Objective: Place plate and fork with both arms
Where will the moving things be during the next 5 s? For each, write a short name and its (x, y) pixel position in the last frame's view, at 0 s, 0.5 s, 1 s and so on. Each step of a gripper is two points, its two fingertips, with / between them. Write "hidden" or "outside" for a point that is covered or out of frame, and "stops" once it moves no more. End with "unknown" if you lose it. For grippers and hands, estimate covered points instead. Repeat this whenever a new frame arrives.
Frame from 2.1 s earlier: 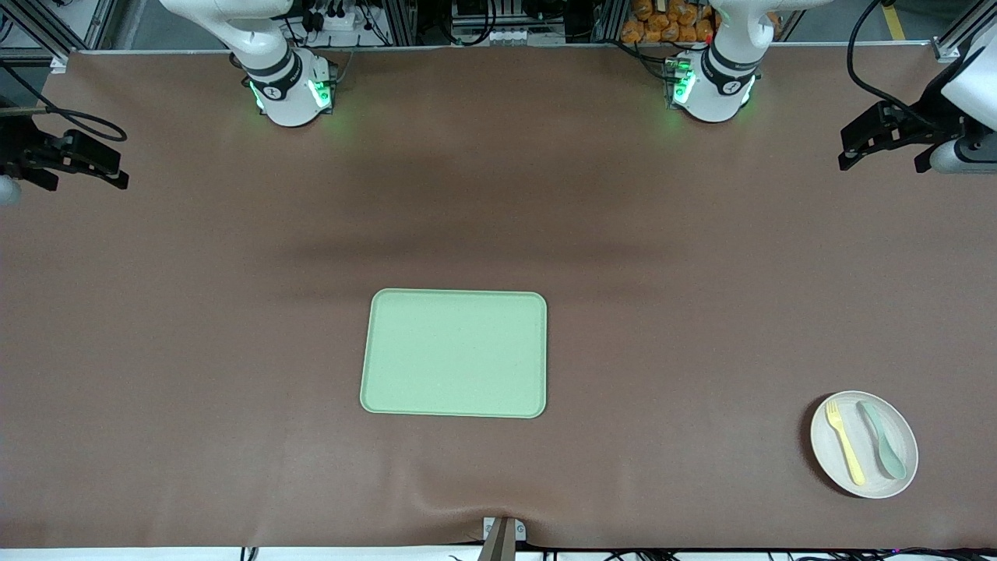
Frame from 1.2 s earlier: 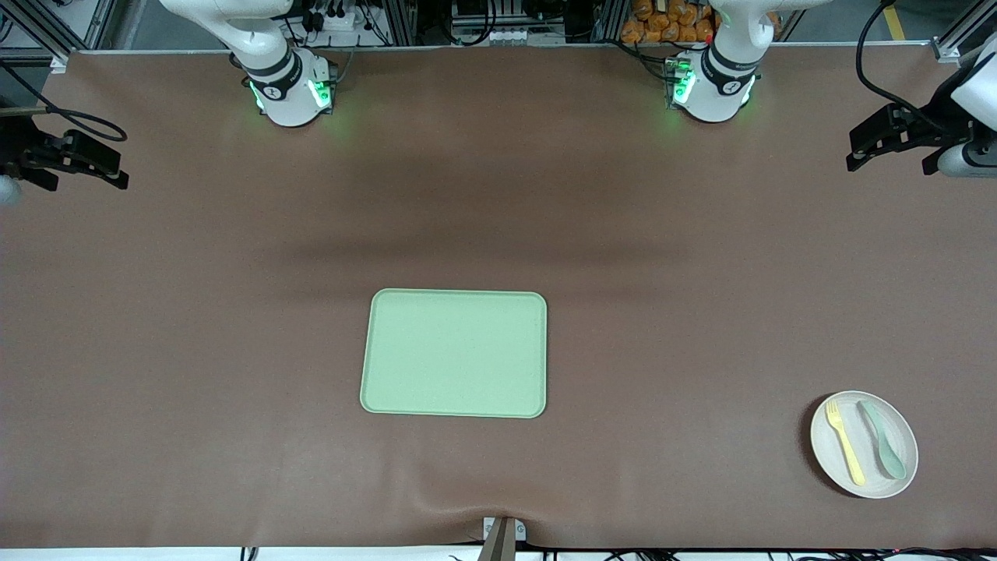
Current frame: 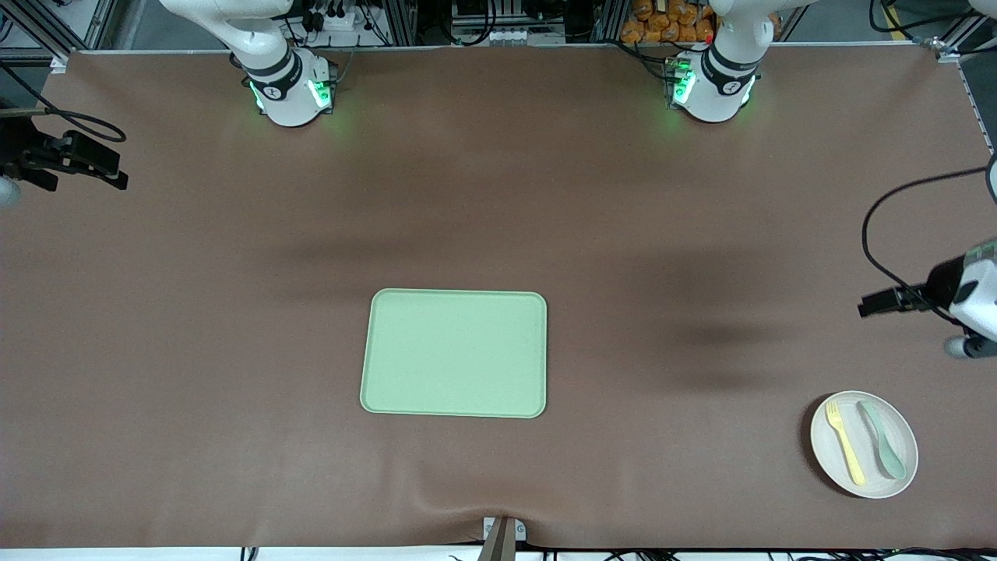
round beige plate: (865, 444) (865, 444) (865, 444) (865, 444) (865, 444) (865, 444) (864, 443) (854, 450) (816, 449) (767, 442) (659, 414)
yellow fork: (844, 441) (844, 441) (844, 441) (844, 441) (844, 441) (844, 440) (843, 437) (831, 444) (792, 444) (746, 437) (640, 411)
pale green spoon: (883, 443) (883, 443) (883, 443) (883, 443) (883, 443) (885, 443) (884, 446) (876, 452) (841, 451) (788, 442) (684, 417)
robot's left gripper: (863, 313)/(917, 307) (908, 388)/(955, 375) (924, 426)/(974, 415) (911, 431)/(960, 423) (900, 431)/(947, 424) (899, 436)/(935, 430) (907, 442)/(914, 442) (908, 453)/(911, 452) (874, 446)/(876, 446) (831, 442)/(833, 441) (709, 414)/(712, 414)

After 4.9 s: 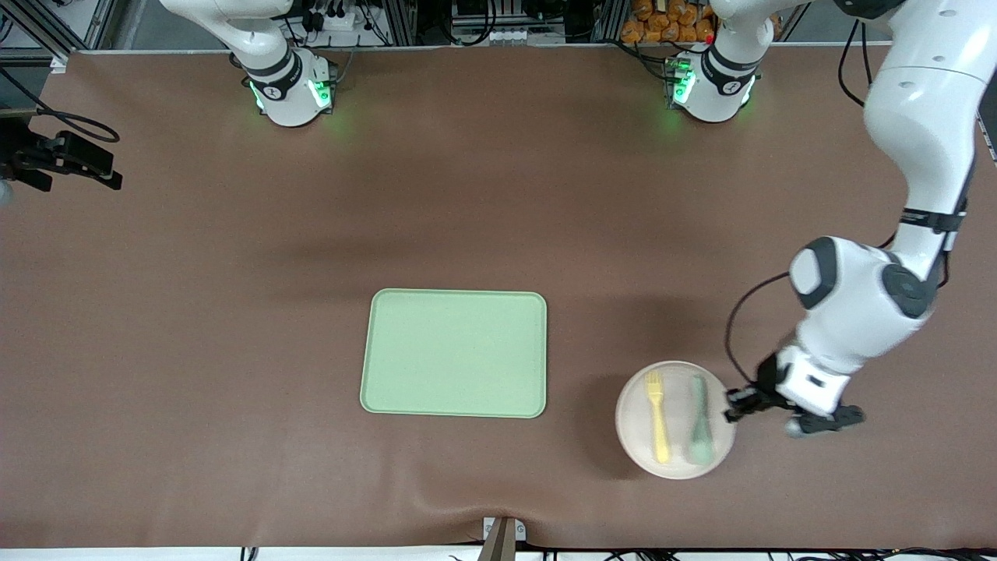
round beige plate: (676, 419) (544, 376) (492, 354) (481, 355) (470, 347) (468, 348) (472, 349) stops
yellow fork: (657, 416) (527, 373) (478, 351) (467, 353) (456, 344) (454, 345) (459, 346) stops
pale green spoon: (701, 422) (568, 378) (514, 356) (503, 358) (490, 351) (488, 351) (492, 354) stops
robot's left gripper: (729, 419)/(731, 418) (589, 371)/(591, 371) (535, 351)/(537, 351) (524, 352)/(526, 352) (510, 346)/(512, 346) (509, 350)/(512, 350) (513, 361)/(533, 360) (513, 365)/(556, 360) (559, 364)/(606, 355) (655, 341)/(708, 330) (702, 272)/(764, 262)
robot's right gripper: (54, 183)/(118, 181) (52, 183)/(116, 182) (59, 188)/(123, 186) (82, 189)/(143, 184) (155, 202)/(207, 200) (222, 227)/(274, 228) (267, 262)/(318, 261) (335, 290)/(384, 288) (397, 320)/(443, 319) (430, 341)/(467, 341) (438, 346)/(468, 344)

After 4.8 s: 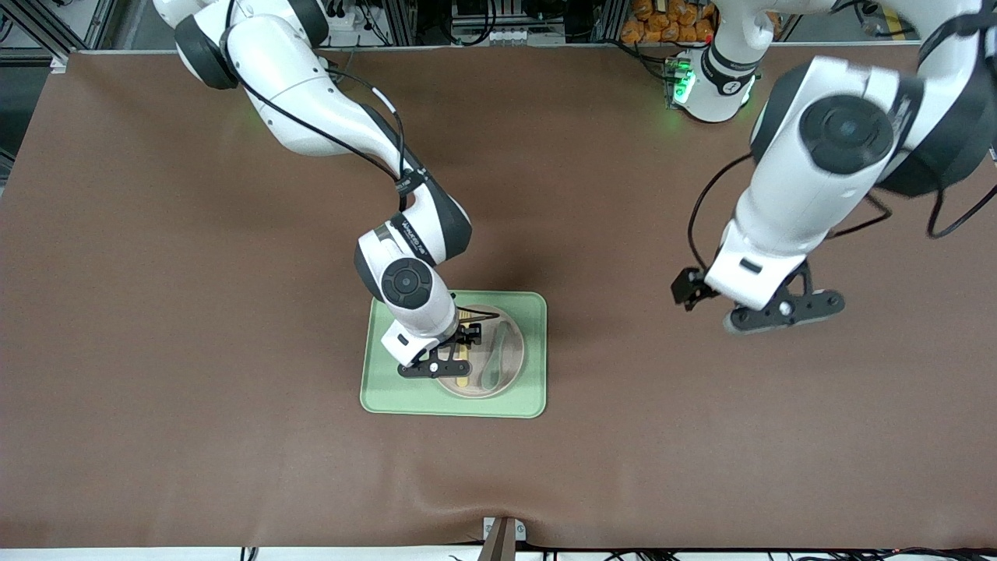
yellow fork: (463, 347) (463, 347) (463, 347) (467, 347) (461, 351) (433, 362) (405, 367) (398, 357) stops
robot's left gripper: (687, 305)/(746, 294) (728, 249)/(792, 241) (752, 225)/(816, 219) (789, 192)/(856, 194) (825, 185)/(893, 189) (831, 182)/(900, 183) (823, 180)/(891, 181) (822, 179)/(890, 181) (813, 175)/(882, 181) stops
robot's right gripper: (433, 345)/(465, 343) (444, 343)/(472, 342) (451, 340)/(475, 338) (459, 341)/(467, 340) (457, 341)/(463, 341) (427, 356)/(434, 355) (401, 356)/(407, 356) (391, 348)/(400, 348) (373, 353)/(414, 353) (305, 348)/(351, 353) (238, 309)/(289, 314)

